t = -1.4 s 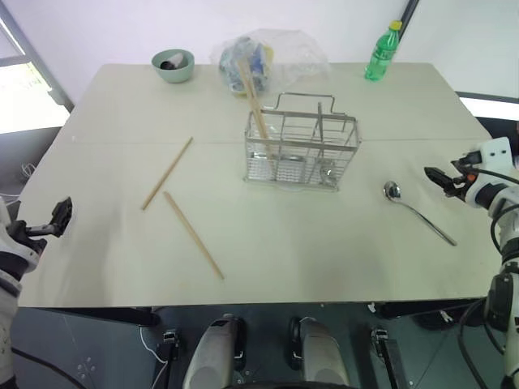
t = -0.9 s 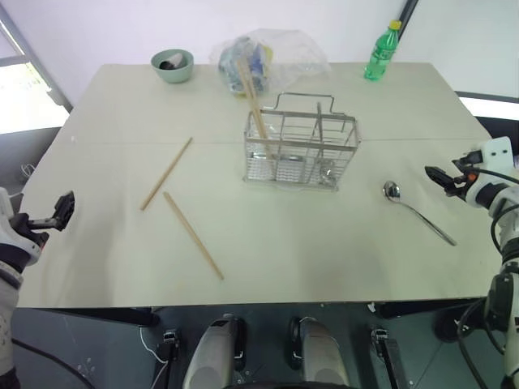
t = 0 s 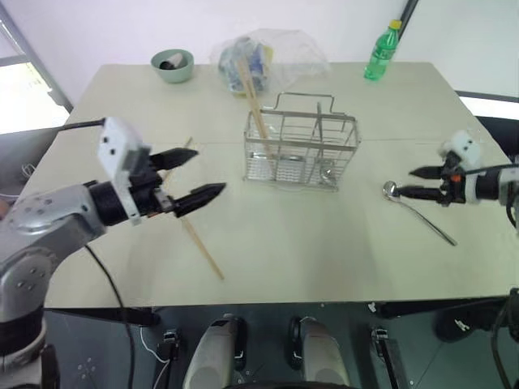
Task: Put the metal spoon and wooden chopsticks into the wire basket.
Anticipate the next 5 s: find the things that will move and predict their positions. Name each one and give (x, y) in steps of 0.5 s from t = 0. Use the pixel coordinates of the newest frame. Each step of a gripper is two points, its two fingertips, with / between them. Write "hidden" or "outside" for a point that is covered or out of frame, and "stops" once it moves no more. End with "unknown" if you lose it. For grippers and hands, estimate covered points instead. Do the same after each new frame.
metal spoon: (419, 213) (418, 212) (418, 210) (404, 158) (383, 51) (335, 85) (321, 134) (322, 143) stops
wooden chopstick: (167, 173) (167, 173) (167, 173) (167, 173) (167, 173) (167, 173) (167, 173) (170, 172) (169, 171) (162, 157) (214, 36)
left gripper: (199, 152)/(226, 185) (228, 150)/(251, 186) (238, 147)/(260, 183) (229, 127)/(253, 160) (226, 101)/(254, 134) (217, 99)/(246, 128) (171, 99)/(204, 118) (170, 136)/(192, 142) (172, 156)/(191, 159) (161, 151)/(170, 153) outside
right gripper: (409, 173)/(392, 191) (405, 191)/(397, 201) (402, 201)/(401, 203) (394, 144)/(392, 147) (382, 29)/(380, 32) (340, 56)/(337, 58) (368, 15)/(364, 19) (339, 99)/(338, 124) (337, 136)/(335, 166) (341, 137)/(337, 166) (345, 134)/(340, 160)

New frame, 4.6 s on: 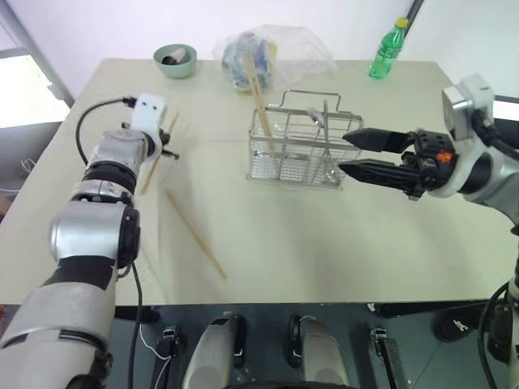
metal spoon: (324, 143) (324, 143) (324, 143) (328, 144) (330, 144) (332, 144) (334, 145) (335, 145) (336, 145) (336, 145) (326, 143)
wooden chopstick: (160, 153) (228, 6) (272, 59) (286, 79) (289, 92) (291, 100) (293, 100) (295, 100) (295, 100) (294, 110) (281, 109)
wooden chopstick: (196, 234) (196, 234) (196, 234) (200, 233) (202, 232) (205, 214) (210, 126) (215, 37) (272, 36) (307, 110) (297, 112)
left gripper: (158, 149)/(165, 151) outside (271, 10)/(277, 10) (248, 89)/(259, 86) (202, 158)/(219, 151) (174, 203)/(188, 197) outside outside outside (285, 6)/(328, 14) (203, 0)/(229, 0)
right gripper: (342, 136)/(337, 165) (346, 134)/(341, 159) (362, 125)/(354, 147) (360, 126)/(351, 147) (354, 129)/(346, 149) (352, 130)/(343, 150) (357, 127)/(347, 145) (361, 124)/(351, 140) (374, 123)/(361, 139) (384, 121)/(371, 136) (393, 118)/(379, 134)

